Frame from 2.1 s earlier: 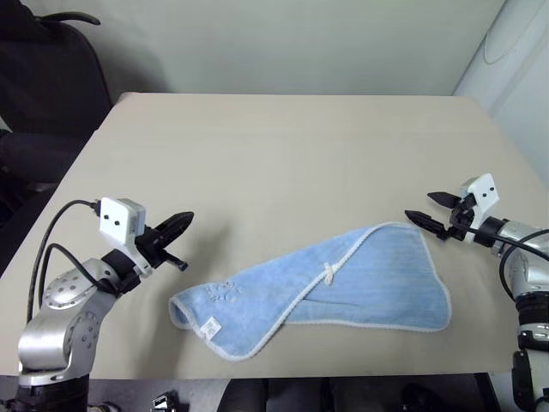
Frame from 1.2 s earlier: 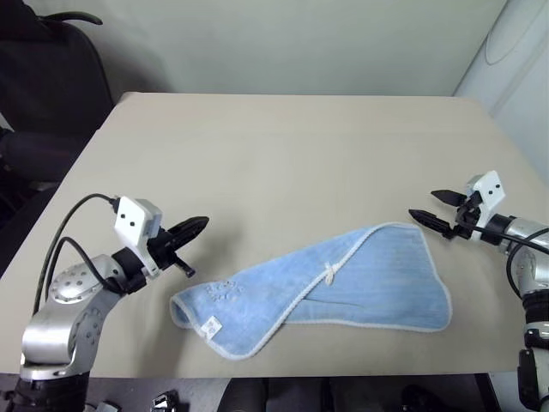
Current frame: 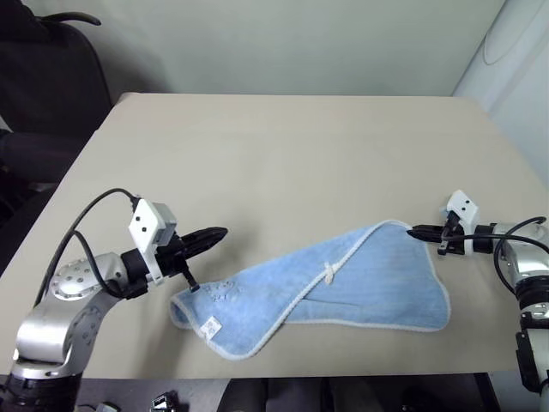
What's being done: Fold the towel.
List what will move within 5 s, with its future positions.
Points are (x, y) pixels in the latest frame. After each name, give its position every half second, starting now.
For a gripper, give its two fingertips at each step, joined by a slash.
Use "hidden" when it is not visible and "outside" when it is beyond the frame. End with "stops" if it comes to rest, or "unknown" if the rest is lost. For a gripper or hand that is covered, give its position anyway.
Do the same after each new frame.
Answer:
light blue towel: (319, 288) (319, 288) (319, 288) (319, 288) (325, 266) (310, 179) (303, 142) (302, 212) (295, 211) stops
left gripper: (227, 229)/(226, 233) (240, 287)/(231, 308) (247, 337)/(230, 383) (245, 354)/(245, 359) (244, 255)/(243, 259) (203, 111)/(201, 116) (173, 125)/(172, 130) (180, 204)/(178, 208) (184, 194)/(182, 199) (169, 196)/(181, 202) (153, 189)/(180, 198)
right gripper: (412, 227)/(407, 232) (411, 228)/(406, 233) (412, 230)/(407, 233) (413, 233)/(407, 236) (415, 213)/(410, 216) (429, 135)/(425, 138) (443, 135)/(439, 139) (422, 204)/(416, 208) (399, 190)/(395, 194) (405, 194)/(395, 198) (421, 200)/(409, 207)

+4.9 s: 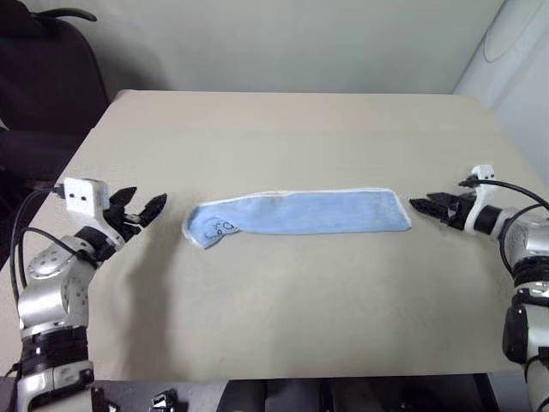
light blue towel: (297, 215) (297, 215) (293, 214) (301, 213) (317, 210) (308, 214) (305, 215) (305, 215) (307, 215) (312, 216) (307, 216)
left gripper: (137, 187)/(166, 194) (214, 196)/(236, 215) (238, 200)/(259, 221) (238, 224)/(258, 245) (244, 228)/(263, 250) (245, 228)/(264, 251) (243, 228)/(263, 248) (236, 221)/(252, 232) (254, 224)/(250, 237) (263, 208)/(255, 231) (249, 208)/(240, 234)
right gripper: (426, 195)/(409, 201) (401, 220)/(409, 229) (365, 200)/(380, 222) (387, 204)/(400, 218) (394, 176)/(402, 184) (349, 214)/(354, 216) (335, 217)/(340, 217) (349, 182)/(341, 193) (335, 205)/(337, 208) (343, 174)/(344, 178) (345, 168)/(347, 172)

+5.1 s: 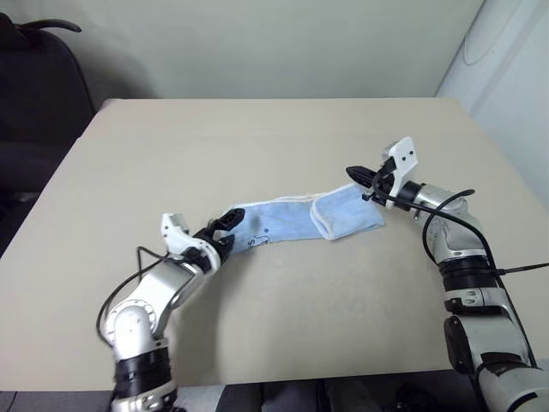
light blue towel: (305, 216) (307, 216) (316, 217) (314, 213) (313, 209) (350, 207) (354, 207) stops
left gripper: (244, 209)/(236, 235) (262, 228)/(250, 257) (273, 211)/(265, 238) (271, 206)/(268, 223) (269, 202)/(270, 208) (357, 207)/(357, 210) (385, 218)/(367, 205) (358, 180)/(338, 174) (331, 196)/(328, 198) (334, 215)/(332, 217) (283, 176)/(281, 180)
right gripper: (346, 168)/(347, 172) (341, 173)/(343, 177) (343, 172)/(344, 176) (347, 172)/(349, 175) (352, 171)/(353, 174) (401, 167)/(401, 172) (417, 165)/(418, 169) (395, 157)/(395, 161) (370, 178)/(372, 181) (355, 203)/(357, 207) (375, 189)/(377, 190)

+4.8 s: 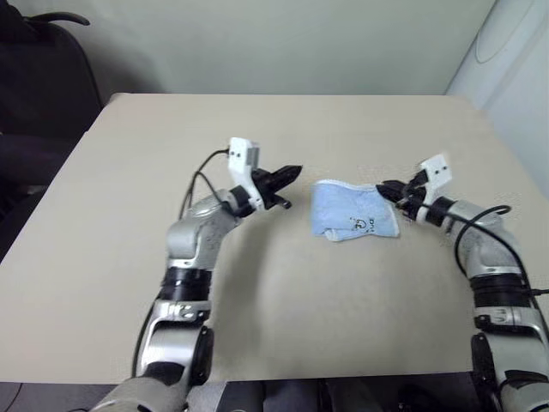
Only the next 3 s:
light blue towel: (353, 210) (352, 211) (353, 209) (380, 201) (415, 199) (450, 197) (459, 195)
left gripper: (302, 166)/(300, 170) (244, 196)/(242, 201) (233, 207)/(231, 212) (248, 208)/(247, 213) (257, 209)/(255, 214) (266, 209)/(264, 214) (264, 208)/(262, 213)
right gripper: (382, 182)/(376, 185) (363, 203)/(381, 198) (361, 207)/(374, 207) (397, 198)/(401, 202) (444, 192)/(445, 197) (490, 186)/(489, 192) (511, 168)/(508, 176)

